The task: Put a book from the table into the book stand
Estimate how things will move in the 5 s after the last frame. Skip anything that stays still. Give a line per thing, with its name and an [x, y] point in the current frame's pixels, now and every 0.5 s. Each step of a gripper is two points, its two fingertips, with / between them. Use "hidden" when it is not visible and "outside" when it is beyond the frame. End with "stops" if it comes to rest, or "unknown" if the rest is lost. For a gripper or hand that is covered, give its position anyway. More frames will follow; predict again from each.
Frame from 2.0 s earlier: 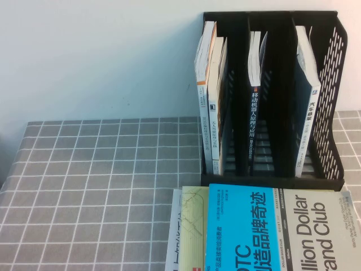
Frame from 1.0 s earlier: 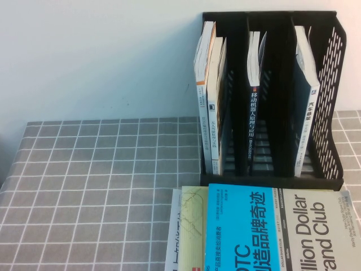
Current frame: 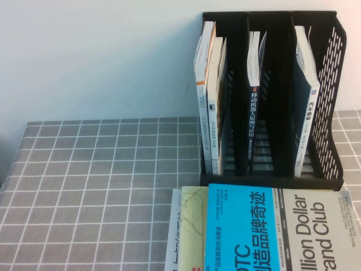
blue and grey book: [281, 238] [281, 238] [281, 238] [281, 238] [281, 238] [245, 241] [235, 238] [229, 241] stops
robot's left gripper: outside outside outside outside [88, 212]/[88, 212] [115, 178]/[115, 178] [117, 197]/[124, 193] [129, 227]/[151, 215] [161, 216]/[172, 213] [130, 224]/[143, 212] [138, 243]/[150, 223]
robot's right gripper: outside outside outside outside outside [321, 232]/[321, 232] [307, 226]/[307, 226] [308, 234]/[308, 234] [310, 242]/[310, 242] [309, 243]/[309, 243] [305, 243]/[305, 243]

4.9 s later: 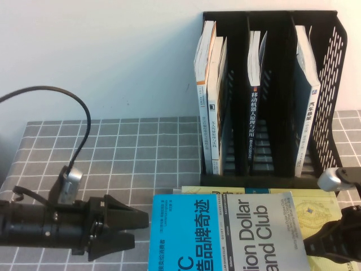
blue and grey book: [227, 242] [220, 242] [209, 242] [203, 243] [203, 243] [200, 236] [192, 172] [244, 101] [323, 83] [306, 78] [304, 67]
dark book with white spine: [306, 99] [306, 99] [306, 99] [306, 99] [306, 99] [306, 99] [306, 99] [306, 99] [306, 99] [301, 102] [293, 105]
robot's left gripper: [137, 240]/[149, 222] [153, 245]/[164, 226] [154, 249]/[166, 232] [140, 246]/[152, 228] [144, 252]/[153, 239] [145, 248]/[149, 242] [128, 189]/[134, 186] [141, 43]/[148, 38] [280, 53]/[292, 49] [286, 5]/outside [277, 8]/[291, 6]
robot's right gripper: [306, 243]/[306, 243] [300, 239]/[300, 239] [282, 249]/[282, 249] [281, 249]/[281, 249] [281, 249]/[281, 249] [291, 227]/[291, 227] outside outside outside outside outside

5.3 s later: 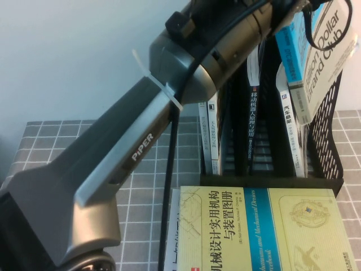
blue and grey book: [315, 50] [307, 43] [297, 38] [307, 74] [312, 100] [318, 107] stops
dark book with white spine: [294, 104] [294, 104] [296, 103] [296, 103] [300, 102] [305, 101] stops
robot's left gripper: outside outside outside outside [296, 47]/[313, 47] outside outside outside [58, 113]/[58, 113] [71, 165]/[71, 165] [88, 211]/[88, 211]
robot's right gripper: outside outside outside outside outside outside [295, 269]/[295, 269] outside outside outside outside

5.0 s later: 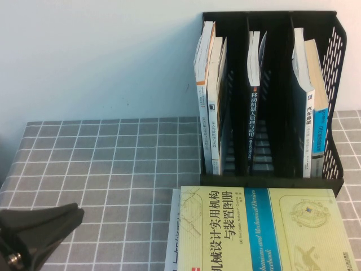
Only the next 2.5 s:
robot's left gripper: [88, 211]/[88, 211] [18, 233]/[18, 233] outside stops

